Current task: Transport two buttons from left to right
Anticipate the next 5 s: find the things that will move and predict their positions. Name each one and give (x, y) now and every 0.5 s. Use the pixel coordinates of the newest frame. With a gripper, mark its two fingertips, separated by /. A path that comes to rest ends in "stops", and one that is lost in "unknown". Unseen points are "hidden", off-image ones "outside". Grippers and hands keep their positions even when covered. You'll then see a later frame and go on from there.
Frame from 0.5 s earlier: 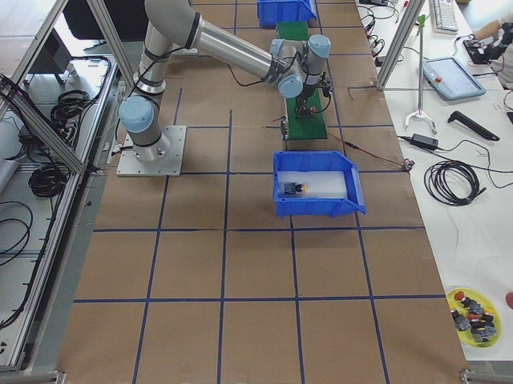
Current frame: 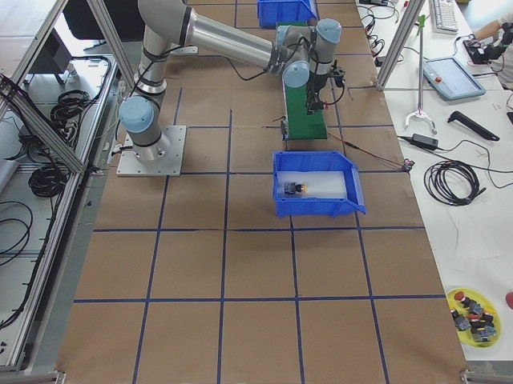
red-capped push button: (317, 105) (324, 130) (331, 155) (330, 172) (328, 187) stops
robot's right gripper: (308, 108)/(309, 114) (322, 124)/(324, 131) (323, 155)/(325, 163) (320, 179)/(322, 188) (318, 185)/(319, 194) (317, 186)/(318, 195) (318, 185)/(319, 194) (321, 173)/(325, 193) (326, 161)/(330, 182) (317, 114)/(318, 135) (288, 48)/(290, 65)

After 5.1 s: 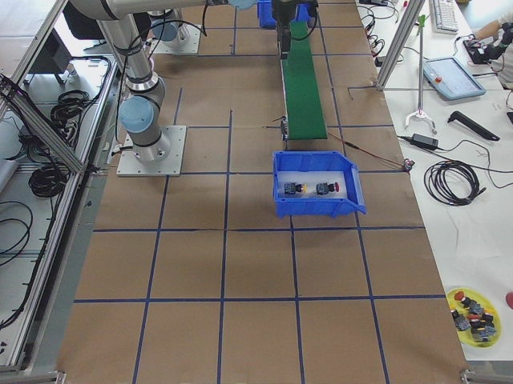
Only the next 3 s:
robot's right gripper: (282, 42)/(284, 59) (264, 53)/(266, 70) stops

